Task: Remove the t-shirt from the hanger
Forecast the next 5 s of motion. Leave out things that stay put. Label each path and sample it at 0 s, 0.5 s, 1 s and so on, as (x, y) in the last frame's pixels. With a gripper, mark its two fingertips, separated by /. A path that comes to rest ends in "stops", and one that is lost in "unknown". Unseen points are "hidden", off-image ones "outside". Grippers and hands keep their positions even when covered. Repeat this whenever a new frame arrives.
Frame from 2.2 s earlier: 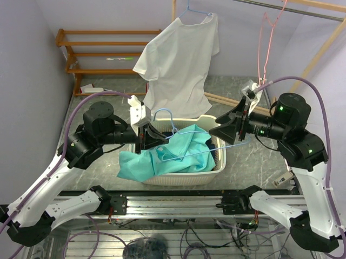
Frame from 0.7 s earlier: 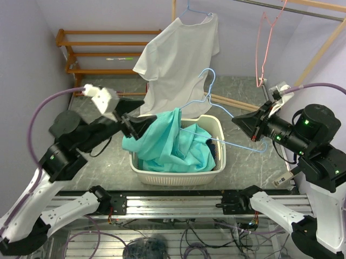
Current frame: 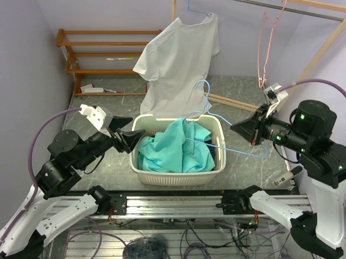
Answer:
blue wire hanger: (217, 126) (212, 115) (213, 115) (231, 117) (247, 93) (242, 60) (243, 41) (243, 37) (244, 37) stops
robot's left gripper: (133, 119)/(145, 129) (134, 127)/(146, 136) (134, 131)/(146, 140) (136, 133)/(147, 141) (135, 135)/(146, 143) (132, 138)/(143, 146) (132, 139)/(143, 147) (132, 139)/(143, 147) (134, 139)/(145, 147) (141, 138)/(151, 145) (170, 121)/(178, 124)
robot's right gripper: (232, 126)/(233, 126) (223, 119)/(223, 118) (224, 117)/(225, 117) (247, 118)/(248, 117) (260, 101)/(261, 101) (246, 68)/(247, 68) (249, 45)/(250, 45) (248, 37)/(249, 37) (231, 55)/(253, 58) (223, 117)/(234, 116) (228, 132)/(232, 131)

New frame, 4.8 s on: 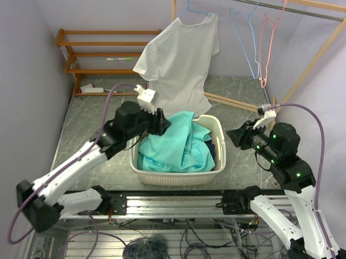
teal t-shirt: (176, 146) (174, 152) stops
robot's left gripper: (161, 120)/(170, 124) (178, 150)/(185, 154) (168, 145)/(176, 149) (121, 128)/(131, 131) (108, 141)/(117, 143) (110, 142)/(119, 143) stops
robot's right gripper: (227, 131)/(231, 130) (230, 132)/(235, 131) (219, 131)/(224, 130) (157, 90)/(170, 85) (152, 46)/(172, 47) (153, 37)/(170, 41) (178, 36)/(192, 40) (180, 25)/(197, 29) (159, 42)/(174, 45) (155, 45)/(169, 47) (146, 32)/(161, 35)

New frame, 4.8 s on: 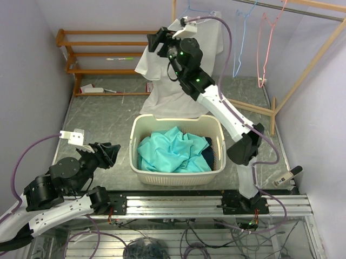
white t-shirt: (180, 66) (181, 66) (187, 69) (194, 76) (198, 75) (199, 72) (207, 68) (206, 65) (207, 65) (216, 84) (194, 131)
blue wire hanger: (241, 37) (248, 37) (248, 37) (246, 37) (249, 37) (242, 37) (246, 37) (247, 37) (244, 37) (246, 37) (242, 37)
blue wire hanger: (189, 25) (189, 25) (198, 23) (213, 29) (215, 28) (216, 23) (216, 25) (216, 27) (232, 28) (251, 53) (205, 103)
robot's left gripper: (111, 143)/(120, 144) (111, 143)/(120, 144) (111, 143)/(120, 144) (111, 143)/(120, 144) (111, 143)/(120, 144) (111, 143)/(120, 144) (111, 143)/(120, 145) (113, 143)/(122, 145) (113, 143)/(122, 145) (114, 143)/(124, 145) (117, 142)/(129, 147)
robot's right gripper: (149, 35)/(164, 37) (146, 43)/(160, 45) (167, 44)/(178, 46) (208, 33)/(217, 37) (209, 39)/(210, 39) (211, 33)/(212, 33) (216, 33)/(217, 33) (218, 49)/(219, 49) (245, 47)/(246, 46) (268, 75)/(269, 74) (215, 121)/(216, 120)

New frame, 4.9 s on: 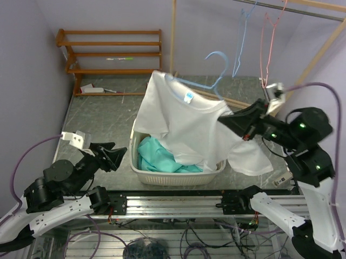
white t-shirt: (192, 129) (200, 143) (204, 149) (202, 152) (188, 151) (181, 146) (180, 143) (178, 143) (171, 150) (167, 154) (166, 158)
blue wire hanger: (207, 99) (198, 121) (195, 130) (194, 133) (181, 130) (168, 125) (165, 122) (166, 121) (173, 121) (178, 124) (188, 139)
robot's left gripper: (115, 143)/(127, 147) (142, 119)/(156, 133) (176, 106)/(186, 126) (192, 122)/(195, 129) (182, 125)/(182, 125) (164, 116)/(164, 116) (161, 116)/(161, 116) (157, 117)/(157, 117) (166, 113)/(166, 113) (171, 111)/(171, 111) (187, 135)/(187, 135)
robot's right gripper: (219, 117)/(220, 117) (214, 137)/(214, 136) (211, 142)/(211, 142) (209, 144)/(209, 143) (210, 137)/(215, 128) (220, 131)/(225, 125) (246, 117)/(247, 117) (252, 120)/(253, 121) (213, 127)/(222, 124) (234, 129)/(246, 122) (222, 138)/(227, 124)

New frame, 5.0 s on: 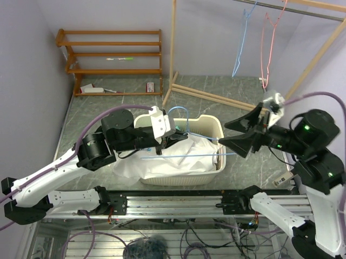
white t-shirt: (167, 158) (170, 158) (172, 158) (172, 158) (172, 158) (172, 158) (172, 158) (172, 158) (172, 158) (172, 158) (171, 152)
blue wire hanger: (189, 141) (191, 142) (207, 111) (214, 51) (213, 23) (209, 31) (213, 32) stops
robot's left gripper: (187, 137)/(187, 137) (188, 137)/(189, 137) (155, 114)/(163, 128) (126, 126)/(136, 136) (123, 134)/(133, 143) (124, 136)/(134, 145) (131, 136)/(142, 146) (157, 146)/(165, 159) (160, 159)/(167, 172) (154, 164)/(161, 176) (163, 148)/(163, 148)
robot's right gripper: (219, 139)/(224, 125) (211, 141)/(212, 139) (221, 115)/(222, 114) (221, 56)/(222, 56) (221, 25)/(221, 26) (212, 33)/(213, 33) (213, 54)/(229, 55) (221, 115)/(233, 106) (221, 131)/(234, 122) stops

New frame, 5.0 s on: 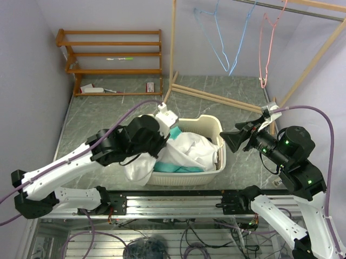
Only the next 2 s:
white t-shirt: (171, 151) (183, 140) (182, 144) stops
robot's left gripper: (165, 144)/(165, 144) (187, 103)/(187, 103) (162, 146)/(166, 148) (148, 125)/(167, 130) (104, 115)/(123, 111)
robot's right gripper: (221, 132)/(235, 124) (222, 131)/(236, 123) (221, 131)/(236, 124) (215, 127)/(231, 123) (220, 121)/(239, 125)

